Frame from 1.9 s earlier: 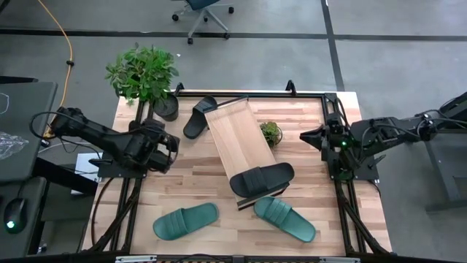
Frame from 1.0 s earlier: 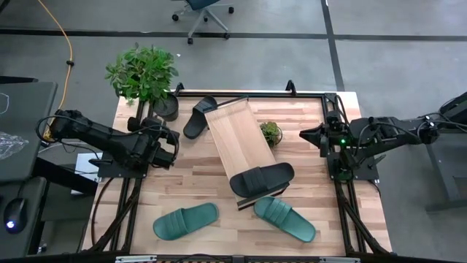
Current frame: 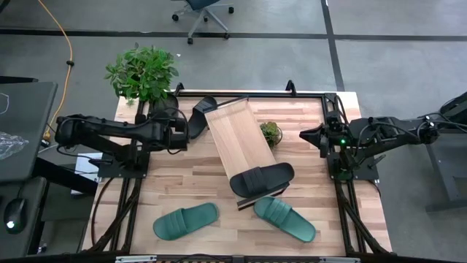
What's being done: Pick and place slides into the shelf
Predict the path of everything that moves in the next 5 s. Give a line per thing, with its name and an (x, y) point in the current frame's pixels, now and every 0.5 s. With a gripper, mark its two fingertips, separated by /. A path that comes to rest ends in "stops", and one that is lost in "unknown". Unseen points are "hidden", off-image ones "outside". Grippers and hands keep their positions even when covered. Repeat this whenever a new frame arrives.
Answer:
large leafy plant in black pot: (146, 80) (146, 80) (146, 80) (146, 80) (146, 80) (145, 80) (145, 79) (144, 77) (153, 81) stops
robot's left gripper: (159, 110)/(168, 111) (155, 110)/(164, 111) (153, 107)/(163, 107) (161, 107)/(170, 109) (157, 106)/(165, 106) (157, 103)/(165, 103) (157, 99)/(164, 100) (160, 99)/(167, 100) (168, 102)/(175, 105) (168, 110)/(174, 114) (167, 111)/(173, 115)

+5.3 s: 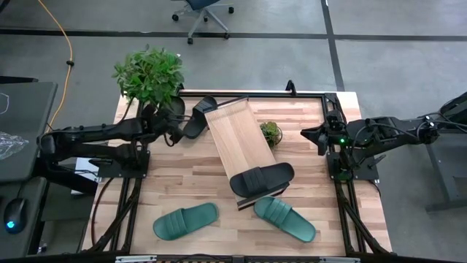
large leafy plant in black pot: (153, 83) (153, 83) (153, 83) (153, 82) (153, 82) (153, 81) (151, 77) (148, 75) (147, 72) stops
robot's left gripper: (169, 115)/(174, 120) (180, 124)/(183, 130) (181, 122)/(185, 128) (182, 119)/(185, 125) (177, 120)/(180, 125) (177, 118)/(181, 124) (173, 114)/(178, 120) (168, 113)/(173, 118) (166, 111)/(171, 117) (163, 110)/(168, 115) (170, 117)/(174, 122)

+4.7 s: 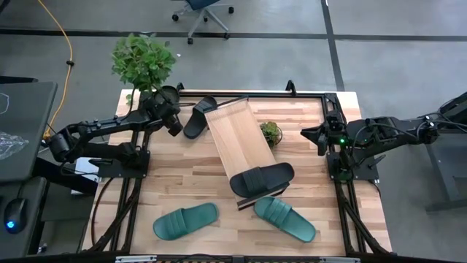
robot's left gripper: (166, 111)/(171, 116) (174, 119)/(177, 125) (183, 109)/(185, 116) (188, 106)/(189, 114) (193, 107)/(194, 114) (193, 104)/(194, 111) (197, 107)/(196, 114) (199, 106)/(198, 113) (200, 105)/(200, 112) (201, 105)/(200, 111) (200, 109)/(200, 110)

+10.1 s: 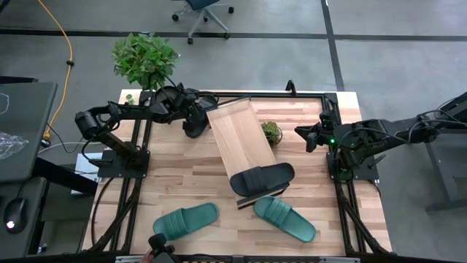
black slide sandal: (200, 116) (198, 117) (194, 124) (192, 131) (193, 135) (193, 139) (209, 138) (233, 126) (244, 120) (246, 121) (252, 121)
robot's left gripper: (201, 109)/(201, 109) (198, 107)/(198, 107) (195, 115)/(195, 115) (190, 122)/(190, 122) (183, 129)/(183, 129) (184, 127)/(184, 127) (203, 125)/(203, 125) (227, 111)/(227, 111) (237, 107)/(237, 107) (240, 108)/(240, 108) (247, 110)/(247, 110)
robot's right gripper: (295, 129)/(296, 128) (295, 130)/(296, 129) (295, 131)/(296, 130) (294, 132)/(296, 130) (294, 133)/(295, 132) (292, 136)/(293, 135) (287, 136)/(288, 135) (272, 131)/(275, 129) (263, 130)/(266, 128) (260, 129)/(262, 128) (256, 129)/(258, 127)

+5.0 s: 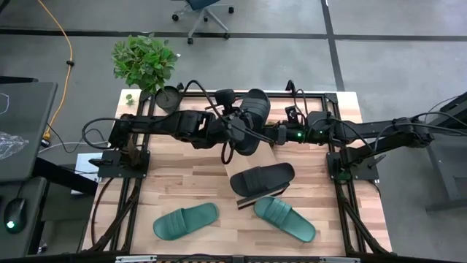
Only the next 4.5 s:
black slide sandal: (252, 121) (253, 120) (253, 117) (257, 116) (273, 123) (273, 139) (269, 146) stops
robot's left gripper: (247, 110)/(247, 110) (246, 109)/(246, 109) (246, 109)/(247, 110) (246, 106)/(247, 114) (243, 102)/(244, 115) (244, 105)/(243, 113) (243, 106)/(242, 112) (248, 111)/(247, 118) (251, 118)/(248, 128) (254, 124)/(252, 132)
robot's right gripper: (256, 129)/(258, 127) (254, 130)/(257, 129) (256, 130)/(256, 130) (261, 125)/(262, 125) (282, 133)/(282, 132) (285, 150)/(284, 148) (280, 154)/(280, 152) stops

